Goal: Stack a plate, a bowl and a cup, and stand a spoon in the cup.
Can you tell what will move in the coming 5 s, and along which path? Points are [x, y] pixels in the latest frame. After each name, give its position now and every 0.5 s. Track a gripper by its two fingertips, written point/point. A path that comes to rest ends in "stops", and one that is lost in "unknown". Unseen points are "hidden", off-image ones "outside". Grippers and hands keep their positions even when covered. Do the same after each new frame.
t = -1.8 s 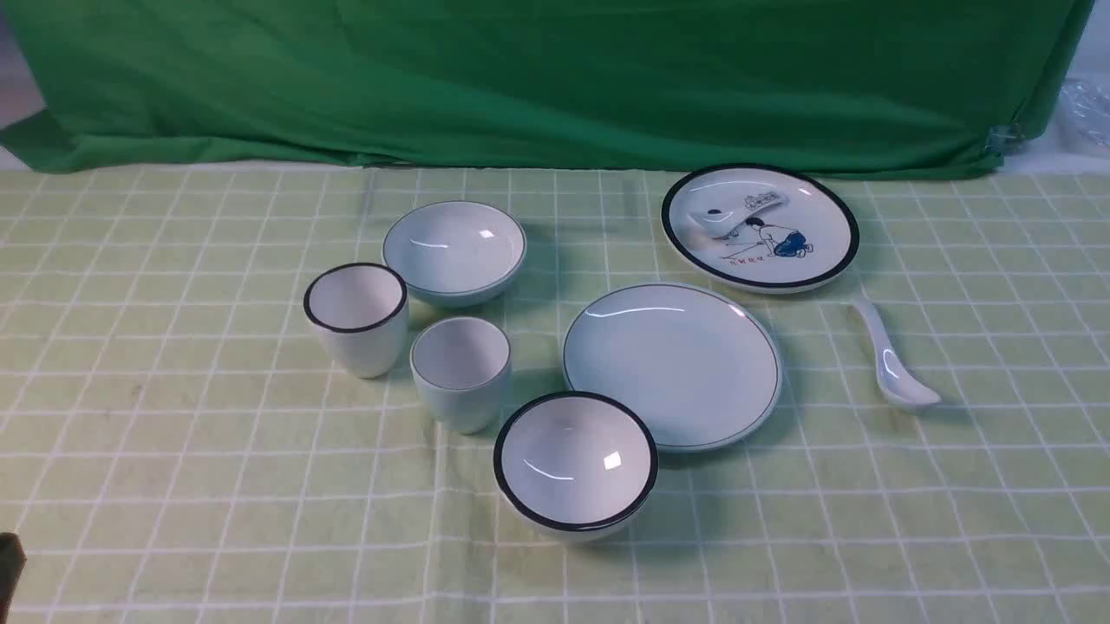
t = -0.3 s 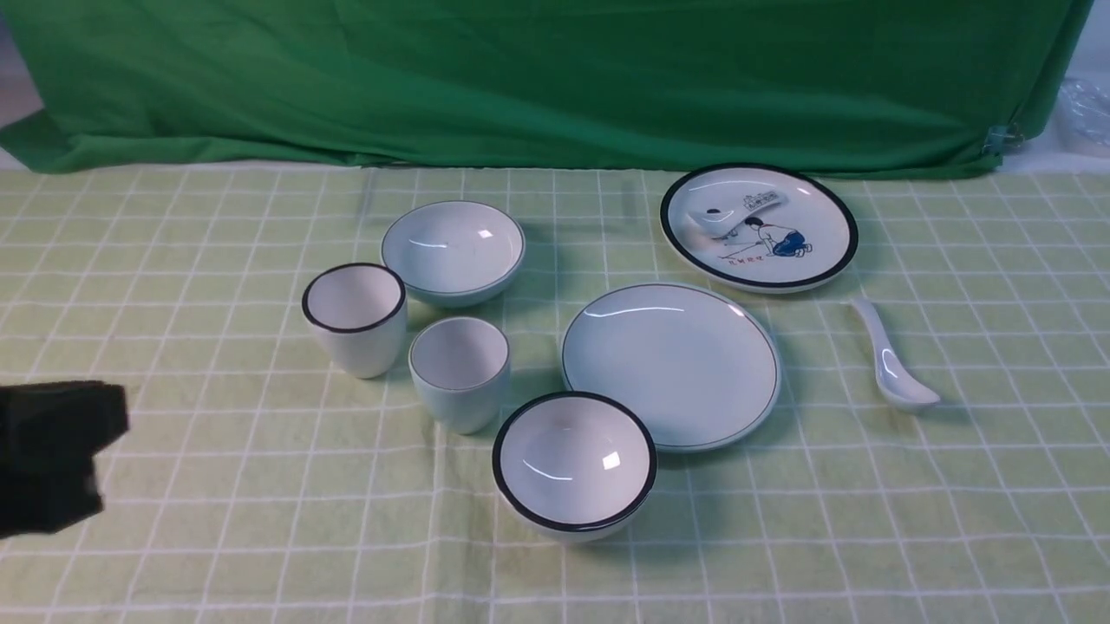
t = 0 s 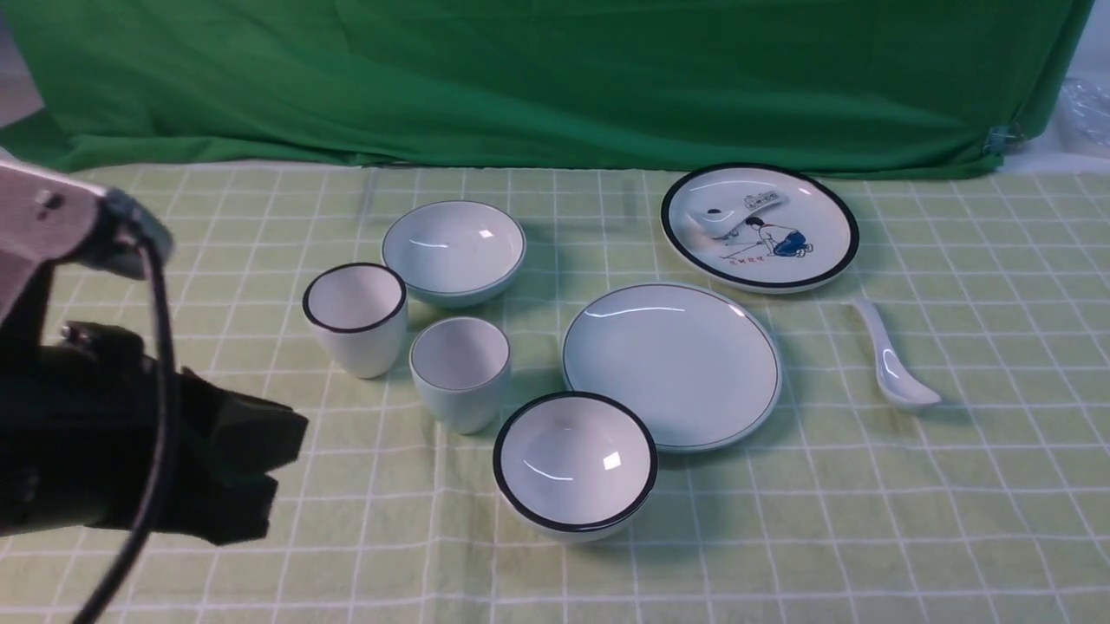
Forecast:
pale blue bowl: [454, 253] [454, 253] [454, 253] [452, 254] [444, 242] [568, 274] [659, 315] [663, 334] stops
pale blue cup: [460, 373] [460, 373] [460, 373] [460, 373] [460, 373] [460, 373] [460, 373] [460, 373] [460, 373] [460, 373] [536, 293]
robot's left gripper: [287, 428]/[290, 429] [364, 378]/[367, 380] [474, 230]/[489, 240] [497, 249]/[535, 271] [499, 269]/[507, 275] [670, 251]/[674, 256] [711, 362]/[714, 367] [701, 361]/[728, 399] [527, 371]/[541, 395] [460, 361]/[486, 407] [472, 369]/[474, 373]

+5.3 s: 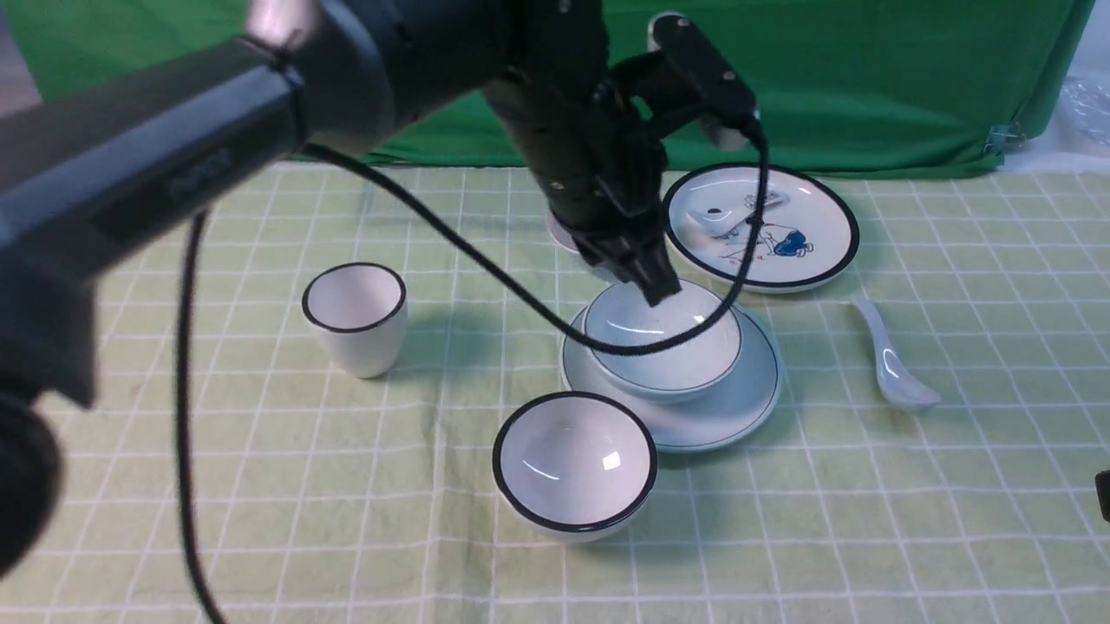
pale blue cup: [593, 234] [643, 300] [656, 306] [668, 312] stops
plain pale ceramic spoon: [893, 359] [893, 359] [893, 359] [893, 359] [893, 359] [902, 360] [832, 303] [706, 207] [673, 233] [660, 258] [658, 265]
robot's left gripper: [638, 265]/[641, 270] [668, 327]/[671, 331] [673, 330]/[684, 348] [653, 144]/[707, 181] [397, 289]/[398, 290] [374, 335]/[375, 336] [362, 328]/[363, 328] [354, 327]/[355, 327] [359, 312]/[359, 313] [363, 302]/[364, 303] [78, 396]/[79, 397]
robot's right gripper: outside outside [1108, 490]/outside [939, 384]/[997, 374] [858, 321]/[907, 320] [860, 344]/[890, 340] [847, 223]/[866, 222] [684, 158]/[706, 154] [654, 190]/[673, 186] [632, 219]/[677, 208] [827, 280]/[833, 279]

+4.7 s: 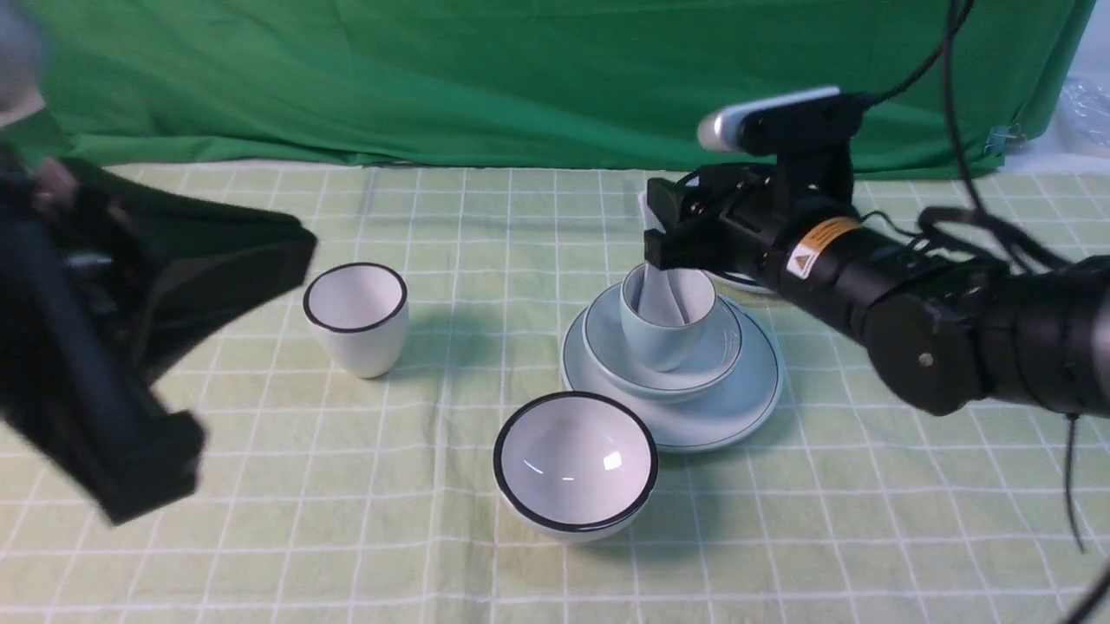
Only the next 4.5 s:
robot's left gripper: [295, 251]/[296, 251] [92, 480]/[93, 481] outside outside outside outside [26, 514]/[27, 514] [1, 549]/[1, 549] stops
robot's right gripper: [650, 191]/[699, 179] [905, 380]/[909, 379] [957, 404]/[965, 401] outside outside outside outside outside stops

